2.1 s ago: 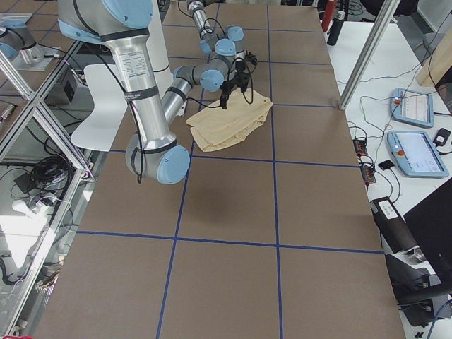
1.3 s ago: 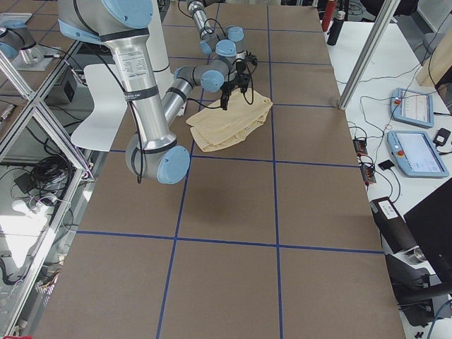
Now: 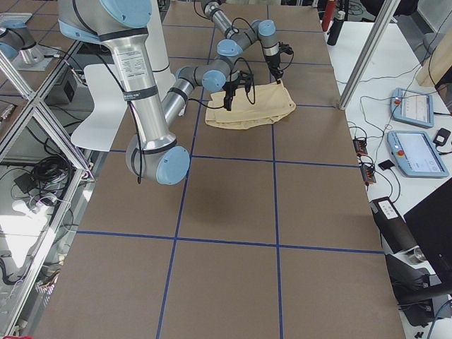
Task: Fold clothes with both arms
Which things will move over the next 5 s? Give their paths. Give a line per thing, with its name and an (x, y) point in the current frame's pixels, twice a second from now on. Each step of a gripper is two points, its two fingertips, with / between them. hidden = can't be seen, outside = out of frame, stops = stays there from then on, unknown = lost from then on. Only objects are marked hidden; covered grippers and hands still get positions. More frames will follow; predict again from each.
robot's left gripper: (275, 85)/(275, 85) (288, 83)/(288, 84) (290, 76)/(295, 79) (278, 63)/(283, 67) stops
robot's right gripper: (232, 96)/(228, 110) (235, 97)/(231, 111) (236, 101)/(233, 114) (229, 101)/(230, 113) (226, 105)/(229, 114) (222, 111)/(225, 116) (223, 114)/(224, 115) (225, 115)/(225, 115) (219, 118)/(219, 118) (220, 117)/(221, 122) (230, 109)/(233, 119)

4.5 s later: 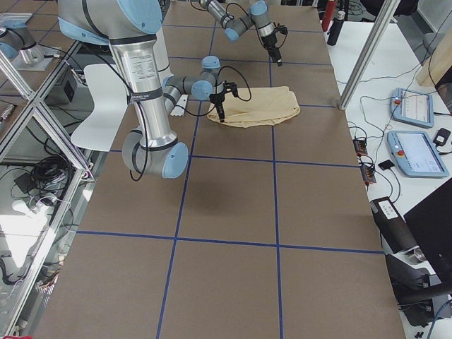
robot's right gripper: (220, 117)/(222, 122) (230, 109)/(234, 119) (234, 113)/(238, 123) (235, 116)/(239, 126) (238, 125)/(242, 135) (246, 129)/(251, 138) (258, 111)/(264, 121) (272, 107)/(277, 116) (271, 112)/(277, 121) (271, 116)/(277, 124) (278, 122)/(285, 130)

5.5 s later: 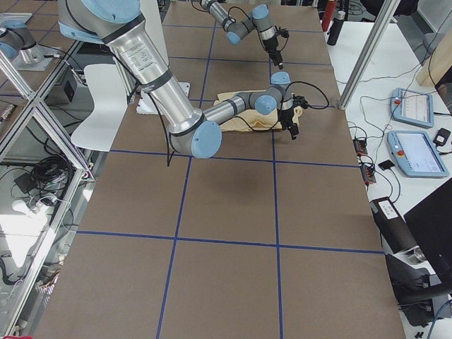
robot's left gripper: (276, 66)/(281, 70) (276, 64)/(280, 67) (265, 66)/(270, 67) (243, 75)/(248, 76) (237, 72)/(242, 72) (238, 70)/(244, 70) (242, 67)/(247, 67) (241, 66)/(247, 65) stops
robot's right gripper: (284, 130)/(293, 139) (285, 121)/(293, 132) (271, 113)/(275, 127) (261, 103)/(260, 118) (255, 109)/(255, 123) (256, 115)/(256, 127) (260, 116)/(260, 122) (258, 121)/(258, 126) stops

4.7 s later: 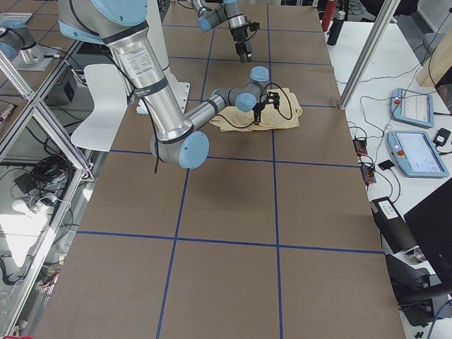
robot's left gripper: (244, 64)/(250, 63) (244, 64)/(250, 63) (244, 64)/(250, 63) (244, 64)/(250, 63) (244, 64)/(250, 64) (244, 64)/(250, 64) (243, 65)/(249, 65) (229, 78)/(235, 79) (226, 89)/(232, 92) (225, 92)/(231, 96) (222, 94)/(227, 98)
robot's right gripper: (256, 121)/(256, 124) (255, 122)/(256, 127) (255, 125)/(255, 125) (257, 123)/(257, 123) (256, 125)/(256, 125) (256, 124)/(256, 128) (257, 113)/(258, 127) (252, 108)/(253, 122) (251, 104)/(251, 119) stops

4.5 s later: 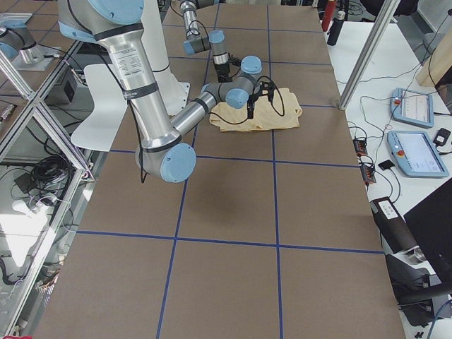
robot's left gripper: (225, 92)/(231, 96) (221, 94)/(227, 98) (219, 95)/(224, 99) (219, 96)/(223, 99) (219, 97)/(223, 100) (219, 97)/(223, 99) (221, 98)/(222, 99) (221, 96)/(221, 96) stops
robot's right gripper: (251, 103)/(250, 118) (251, 103)/(250, 118) (251, 103)/(250, 118) (251, 103)/(250, 118) (251, 103)/(250, 118) (251, 104)/(250, 119) (251, 105)/(250, 120) (249, 105)/(246, 120) (240, 104)/(233, 118) (231, 111)/(223, 122) (223, 113)/(215, 124)

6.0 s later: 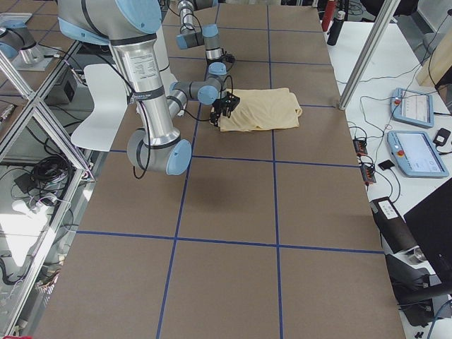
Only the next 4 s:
yellow T-shirt: (256, 110) (256, 110) (256, 110) (255, 110) (254, 110) (244, 110) (232, 109) (239, 107) (247, 106)
robot's left gripper: (220, 94)/(220, 94) (220, 94)/(220, 94) (220, 94)/(220, 94) (220, 94)/(220, 94) (219, 93)/(219, 93) (207, 92)/(207, 92) (196, 87)/(196, 88) (213, 81)/(213, 82) (243, 78)/(243, 78)
robot's right gripper: (224, 117)/(216, 126) (223, 119)/(217, 126) (224, 119)/(219, 125) (222, 122)/(222, 123) (221, 120)/(221, 120) (208, 116)/(208, 116) (202, 112)/(202, 112) (227, 105)/(227, 105) (253, 97)/(253, 97)

